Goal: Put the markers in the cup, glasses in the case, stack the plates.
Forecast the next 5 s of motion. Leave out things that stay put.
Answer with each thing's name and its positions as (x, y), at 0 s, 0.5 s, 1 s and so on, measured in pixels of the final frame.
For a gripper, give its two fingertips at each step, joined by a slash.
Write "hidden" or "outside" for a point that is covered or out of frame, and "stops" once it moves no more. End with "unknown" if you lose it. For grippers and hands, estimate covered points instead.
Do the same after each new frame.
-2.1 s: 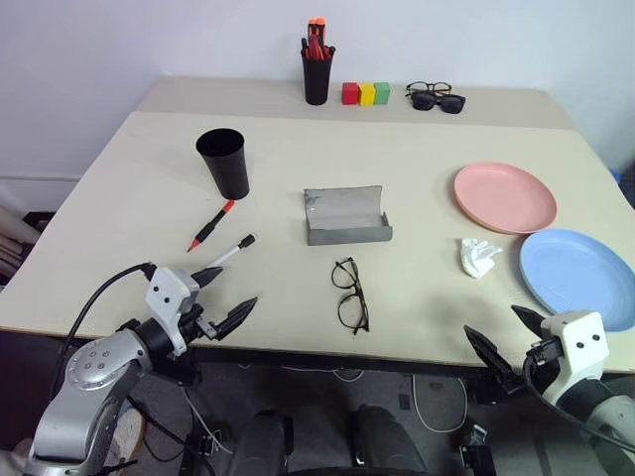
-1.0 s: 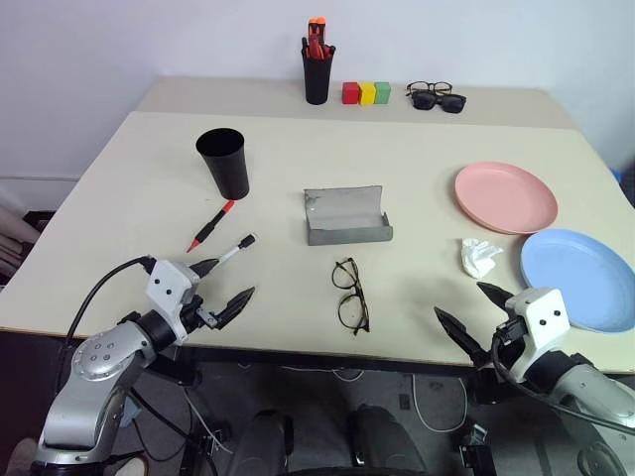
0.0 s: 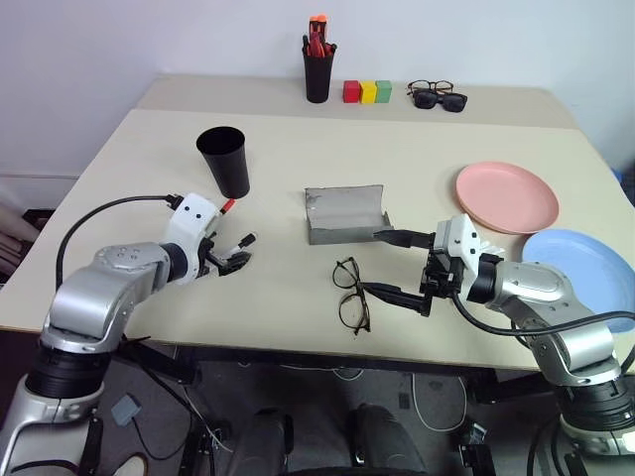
white marker with black cap: (228, 255) (228, 255) (229, 256) (228, 229) (205, 105) (177, 85) (203, 114) (211, 115) hidden hidden hidden
left gripper: (215, 236)/(252, 255) (218, 241)/(254, 260) (223, 240)/(250, 255) (228, 219)/(238, 224) (202, 97)/(210, 98) (173, 75)/(181, 76) (199, 109)/(207, 110) (205, 111)/(217, 111) (189, 102)/(221, 100) (173, 132)/(206, 137) (184, 207)/(213, 221)
right gripper: (372, 235)/(359, 284) (370, 228)/(354, 275) (372, 219)/(353, 267) (375, 213)/(353, 260) (375, 190)/(350, 233) (379, 172)/(352, 208) (383, 169)/(354, 206) (386, 172)/(355, 207) (383, 177)/(354, 212) (367, 202)/(343, 241) (358, 219)/(338, 261)

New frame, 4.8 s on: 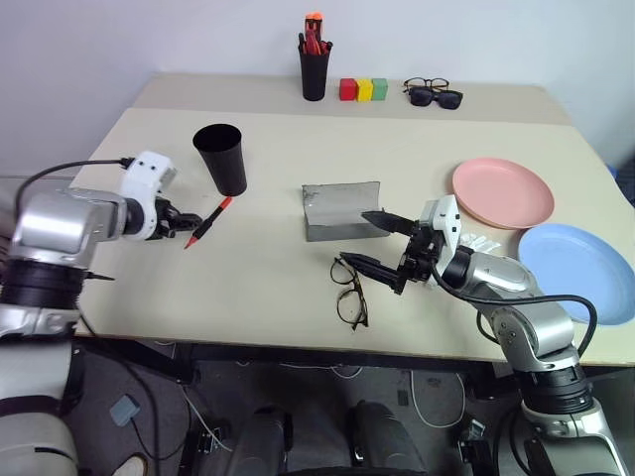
red and black marker: (210, 225) (210, 225) (210, 225) (245, 227) (232, 96) (205, 75) (211, 106) (218, 126) (224, 143) (229, 157) (229, 157)
gray glasses case: (345, 215) (345, 215) (345, 215) (345, 215) (345, 215) (345, 215) (345, 215) (345, 215) (345, 215) (345, 215) (331, 205)
left gripper: (172, 206)/(202, 221) (201, 209)/(229, 221) (206, 215)/(221, 222) (245, 220)/(253, 225) (229, 93)/(239, 95) (201, 73)/(211, 74) (202, 103)/(220, 104) (239, 139)/(255, 150) (284, 176)/(294, 198) (320, 214)/(325, 245) (325, 220)/(329, 233)
right gripper: (361, 214)/(339, 254) (354, 226)/(336, 271) (345, 229)/(329, 276) (347, 227)/(329, 273) (375, 171)/(345, 207) (377, 156)/(345, 191) (378, 160)/(346, 195) (403, 188)/(367, 220) (433, 221)/(394, 250) (457, 245)/(414, 273) (463, 243)/(418, 270)

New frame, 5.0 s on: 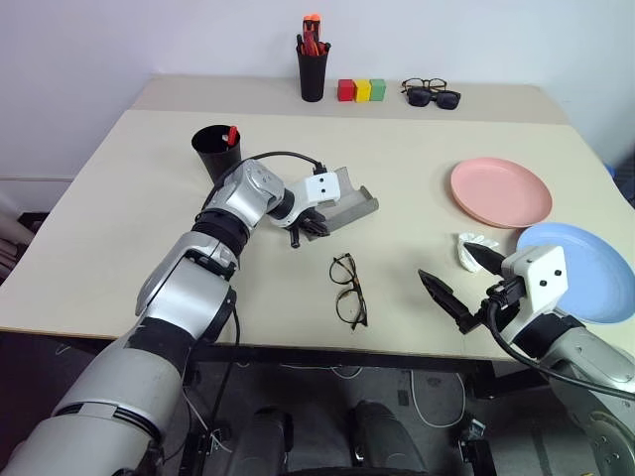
gray glasses case: (331, 205) (329, 205) (331, 205) (336, 208) (341, 211) (341, 215) (337, 225) (341, 223) stops
left gripper: (325, 220)/(329, 233) (324, 230)/(328, 237) (323, 219)/(327, 226) (328, 223)/(332, 230) (333, 227)/(337, 234) (332, 233)/(335, 240) (321, 248)/(323, 256) (323, 245)/(326, 253) (325, 247)/(328, 255) (323, 234)/(330, 253) (308, 203)/(327, 231)
right gripper: (463, 243)/(418, 270) (459, 246)/(416, 272) (449, 252)/(409, 279) (451, 249)/(410, 276) (453, 246)/(410, 273) (455, 248)/(413, 275) (455, 248)/(413, 275) (456, 253)/(414, 279) (458, 253)/(415, 279) (451, 259)/(410, 282) (409, 278)/(379, 297)

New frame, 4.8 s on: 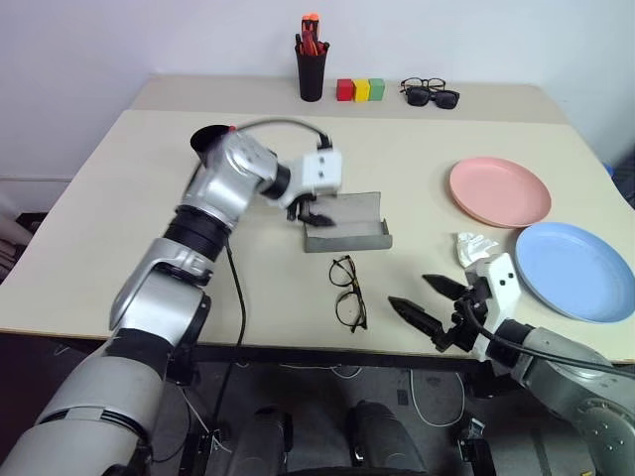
red and black marker: (229, 157) (229, 157) (229, 157) (229, 157) (229, 157) (229, 157) (229, 157) (226, 157) (220, 157) stops
thin-framed tortoiseshell glasses: (350, 294) (350, 294) (350, 294) (349, 292) (342, 294) (334, 297) (334, 297) (331, 299) (325, 302) (320, 304) (317, 305)
left gripper: (316, 196)/(336, 224) (296, 212)/(313, 240) (276, 228)/(289, 257) (268, 233)/(282, 261) (264, 235)/(279, 262) (262, 235)/(278, 261) (261, 231)/(276, 257) (257, 234)/(272, 260) (254, 242)/(269, 269) (251, 248)/(265, 276) (246, 248)/(260, 276)
right gripper: (422, 276)/(388, 297) (389, 282)/(366, 298) (356, 289)/(345, 299) (342, 290)/(334, 298) (343, 289)/(337, 295) (348, 283)/(339, 289) (356, 269)/(330, 279) (345, 272)/(319, 281) (328, 286)/(311, 294) (313, 297)/(304, 303) (314, 299)/(308, 305)

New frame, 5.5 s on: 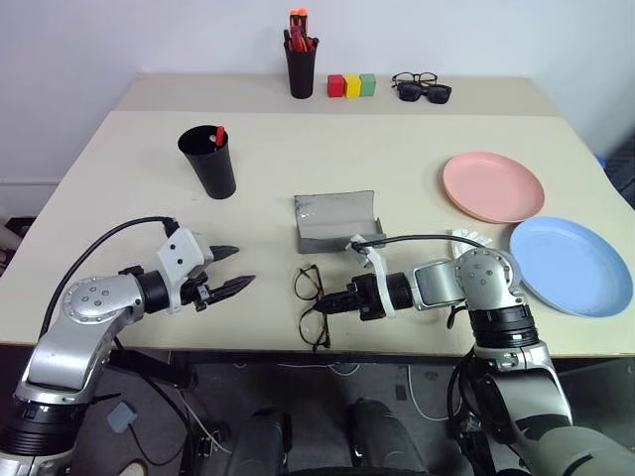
thin-framed tortoiseshell glasses: (313, 306) (361, 223) (351, 211) (333, 217) (329, 205) (334, 211) (333, 222) (341, 221) (342, 221) (347, 224) (352, 227)
gray glasses case: (337, 223) (337, 223) (334, 219) (332, 216) (332, 216) (332, 216) (332, 216) (340, 215) (341, 214) (345, 217) (350, 220)
left gripper: (240, 249)/(256, 276) (244, 233)/(262, 257) (242, 231)/(262, 253) (239, 237)/(260, 258) (237, 239)/(258, 261) (237, 241)/(259, 262) (239, 233)/(261, 254) (258, 162)/(267, 170) (295, 156)/(300, 160) (309, 171)/(314, 176) (315, 186)/(320, 192)
right gripper: (316, 302)/(312, 307) (364, 230)/(361, 235) (355, 214)/(352, 219) (338, 217)/(335, 222) (334, 204)/(331, 209) (341, 204)/(344, 219) (339, 190)/(348, 227) (406, 196)/(383, 229) (464, 235)/(423, 256) (475, 239)/(431, 258) (476, 233)/(432, 253)

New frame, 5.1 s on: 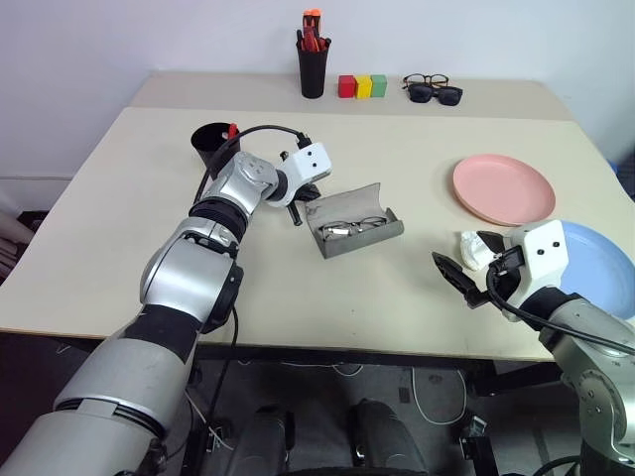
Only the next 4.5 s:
thin-framed tortoiseshell glasses: (353, 228) (356, 229) (356, 229) (358, 233) (360, 237) (366, 243) hidden hidden hidden hidden
gray glasses case: (351, 221) (353, 224) (351, 222) (356, 227) (361, 234) (368, 244) (372, 251) stops
blue plate: (578, 270) (578, 270) (578, 270) (578, 270) (578, 270) (578, 270) (578, 270) (578, 270) (577, 269) (617, 216)
left gripper: (316, 189)/(321, 195) (355, 219)/(360, 226) (357, 186)/(362, 192) (352, 186)/(356, 192) (347, 198)/(351, 203) (362, 214)/(366, 219) (374, 223)/(378, 228) (386, 239)/(390, 269) (394, 244)/(398, 292) (389, 235)/(396, 282)
right gripper: (476, 232)/(432, 252) (478, 233)/(434, 252) (481, 239)/(436, 258) (480, 240)/(436, 258) (479, 239)/(435, 257) (482, 242)/(437, 260) (502, 246)/(453, 260) (541, 269)/(493, 279) (547, 279)/(520, 284) (577, 221)/(560, 224)

